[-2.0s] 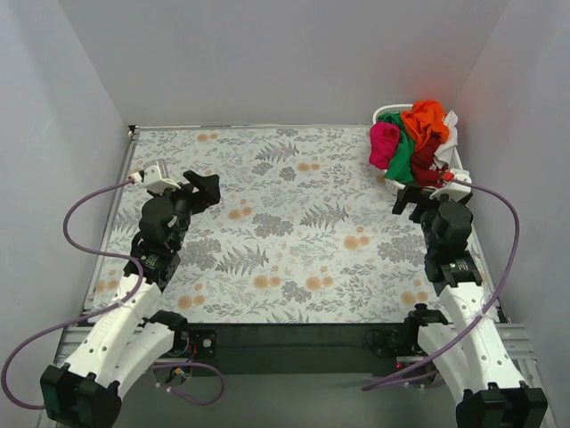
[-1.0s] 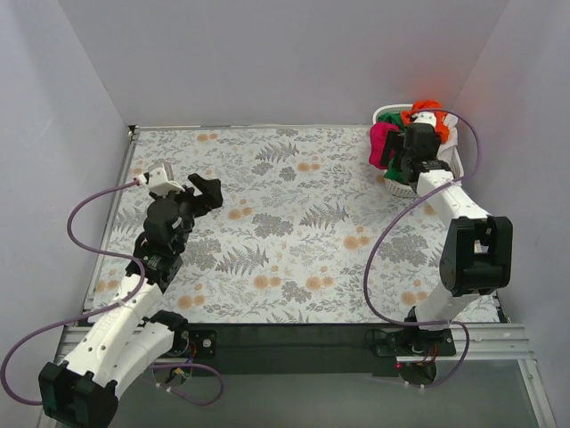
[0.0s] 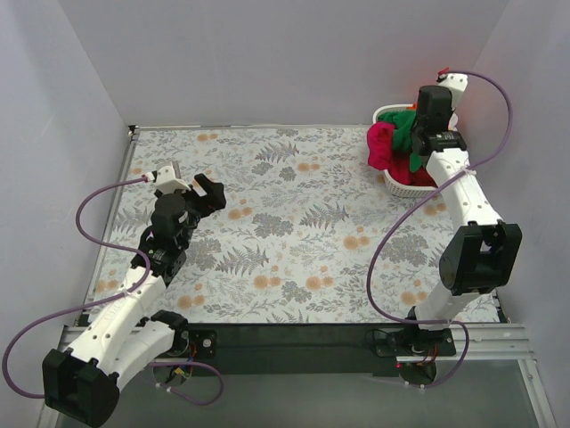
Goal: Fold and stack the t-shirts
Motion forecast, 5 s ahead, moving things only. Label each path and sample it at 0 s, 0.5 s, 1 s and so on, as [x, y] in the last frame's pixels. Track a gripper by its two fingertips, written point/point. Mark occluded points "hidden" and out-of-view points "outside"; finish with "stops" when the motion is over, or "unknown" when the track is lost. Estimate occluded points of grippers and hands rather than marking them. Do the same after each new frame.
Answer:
green t-shirt: [404, 136] [407, 123] [405, 112] [339, 128] [267, 173] [266, 216] [271, 220] stops
robot's left gripper: [196, 192]/[222, 183] [199, 193]/[224, 185] [201, 193]/[226, 186] [203, 191]/[228, 184] [207, 190]/[233, 184] [209, 204]/[234, 195] [207, 230]/[229, 219] [213, 238]/[230, 231] [223, 236]/[227, 234] [221, 233]/[224, 232] [219, 228]/[222, 226]
robot's right gripper: [429, 122]/[433, 123] [432, 101]/[436, 102] [449, 66]/[453, 67] [338, 71]/[342, 70] [321, 158]/[353, 153] [283, 224]/[306, 212] [268, 261]/[279, 253] [269, 262]/[281, 254] [272, 259]/[283, 252] [276, 258]/[287, 252] [289, 244]/[291, 243]

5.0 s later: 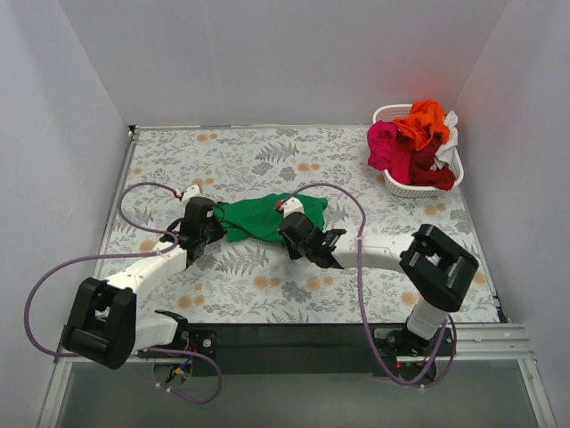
green t-shirt: [272, 218] [275, 215] [281, 217] [287, 220] stops
robot's left gripper: [219, 228]/[222, 226] [215, 212]/[218, 211] [212, 220]/[215, 218] [207, 226]/[221, 220] [207, 226]/[220, 220] [204, 234]/[217, 227] [209, 236]/[222, 230] [207, 233]/[218, 228] stops
robot's right gripper: [289, 244]/[291, 243] [334, 210]/[337, 210] [378, 213]/[381, 213] [372, 216]/[393, 217] [366, 221]/[389, 221] [362, 220]/[385, 220] stops

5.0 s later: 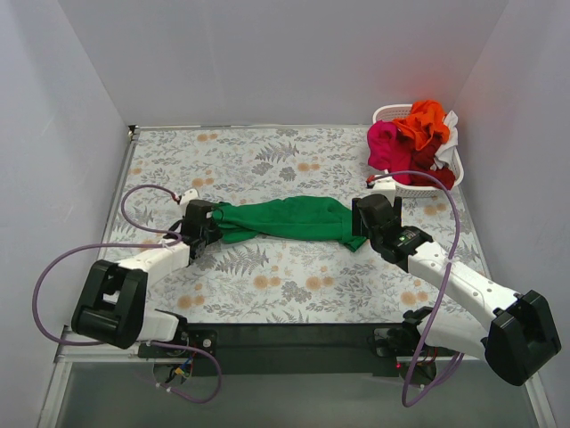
green t-shirt: [289, 221] [288, 221] [287, 221] [287, 220] [272, 217] [271, 216] [272, 210] [279, 191] [289, 206] [273, 217] [273, 218]
robot's left gripper: [209, 233]/[217, 229] [210, 232]/[220, 227] [215, 230]/[220, 227] [215, 220]/[218, 219] [215, 186]/[218, 185] [216, 188]/[219, 186] [207, 177]/[210, 175] [172, 140]/[175, 137] [164, 151]/[167, 148] [183, 186]/[186, 184] [187, 188]/[190, 186]
robot's right gripper: [360, 220]/[385, 219] [358, 222]/[382, 221] [358, 222]/[382, 221] [357, 222]/[382, 221] [353, 227]/[377, 225] [339, 227]/[359, 225] [352, 221]/[355, 221] [399, 175]/[403, 175] [390, 192]/[407, 193] [346, 229]/[366, 226] [324, 252]/[340, 247]

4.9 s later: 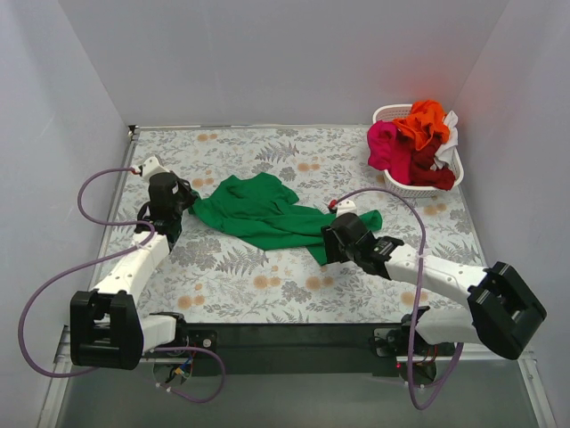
green t-shirt: [273, 218] [273, 218] [267, 209] [260, 191] [266, 177] [265, 191] [264, 225] [288, 117] [288, 170] [269, 238] [280, 253]
robot's left gripper: [187, 188]/[190, 186] [188, 188]/[191, 186] [188, 186]/[191, 184] [176, 112]/[179, 110] [138, 49]/[143, 48] [101, 54]/[106, 56] [183, 64]/[187, 62] [170, 33]/[174, 32] [145, 66]/[150, 67] [185, 100]/[189, 100] [226, 170]/[228, 168]
robot's right gripper: [326, 250]/[343, 246] [314, 262]/[329, 256] [326, 255]/[328, 254] [347, 165]/[351, 164] [417, 104]/[422, 103] [448, 113]/[453, 111] [369, 118]/[373, 117] [391, 90]/[396, 88] [435, 118]/[440, 116] [388, 149]/[392, 148] [365, 185]/[368, 184]

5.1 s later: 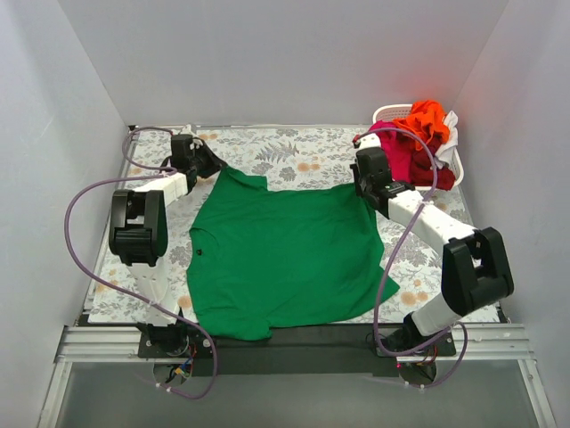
green t-shirt: [284, 253] [283, 250] [282, 243] [281, 242] [281, 237] [281, 229] [281, 219] [281, 210] stops
robot's left gripper: [224, 164]/[226, 163] [219, 164]/[221, 163] [201, 151]/[223, 137] [214, 175]/[237, 161] [225, 193]/[247, 180] [227, 170]/[246, 156] [223, 161]/[243, 148] [198, 160]/[225, 146] [189, 241]/[214, 221] [199, 273]/[222, 251] [202, 285]/[227, 262]
robot's right gripper: [363, 183]/[366, 182] [365, 184]/[367, 183] [362, 167]/[381, 165] [346, 189]/[366, 186] [335, 208]/[353, 206] [323, 183]/[341, 181] [322, 170]/[339, 169] [330, 167]/[349, 163] [349, 208]/[369, 206] [354, 218]/[375, 217] [355, 219]/[376, 219]

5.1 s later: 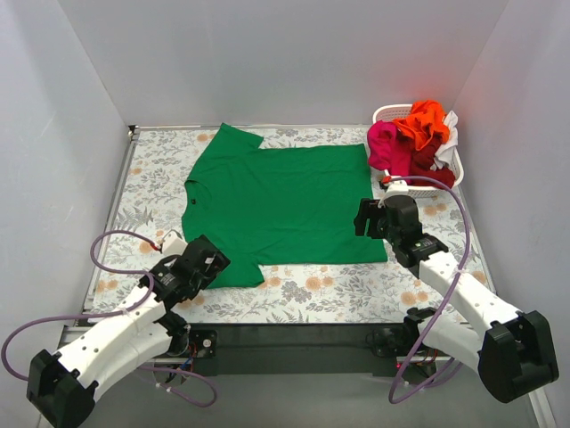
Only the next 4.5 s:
robot's left gripper: [201, 283]/[225, 259] [202, 289]/[223, 267] [206, 291]/[225, 272] [212, 290]/[220, 282] [214, 289]/[221, 283] [221, 275]/[224, 273] [237, 245]/[240, 243] [226, 215]/[245, 206] [223, 237]/[236, 231] [220, 248]/[232, 243]

